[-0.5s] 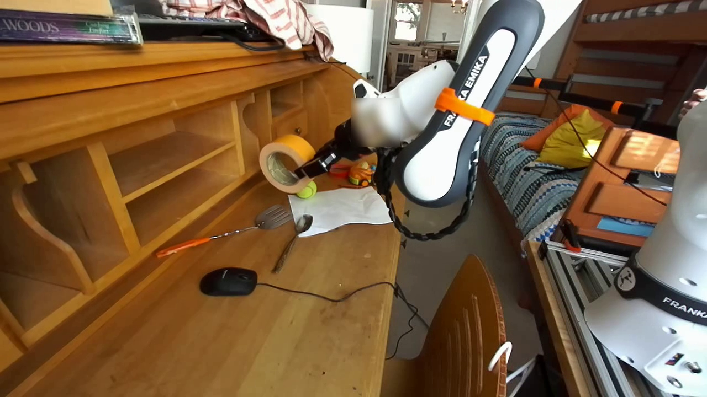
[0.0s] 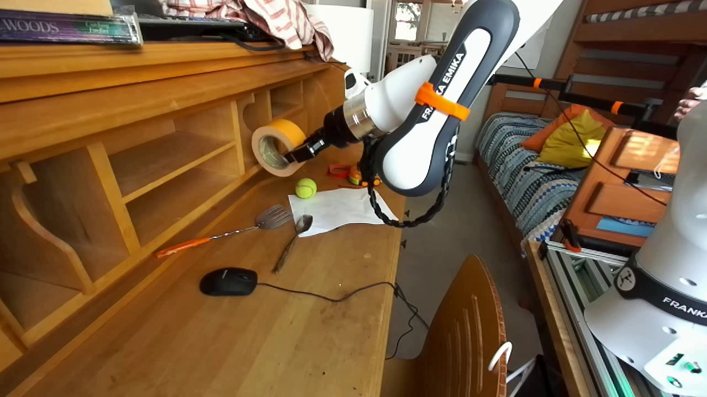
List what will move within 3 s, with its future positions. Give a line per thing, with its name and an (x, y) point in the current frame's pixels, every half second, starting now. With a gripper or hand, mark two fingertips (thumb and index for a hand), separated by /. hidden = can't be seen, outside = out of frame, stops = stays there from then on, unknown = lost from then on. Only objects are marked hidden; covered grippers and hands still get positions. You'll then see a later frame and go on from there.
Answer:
roll of yellow masking tape: (279, 147) (274, 145) (269, 144) (271, 146) (270, 144) (258, 138) (246, 137)
human hand: (693, 90)/(682, 103) (688, 90)/(677, 103) (682, 90)/(671, 103) (671, 87)/(660, 100) (663, 86)/(650, 99) (636, 99)/(626, 106) outside
gripper: (298, 148)/(287, 158) (289, 142)/(277, 153) (286, 144)/(275, 155) (290, 148)/(280, 157) (290, 146)/(280, 156) (277, 139)/(267, 148) (263, 137)/(252, 146)

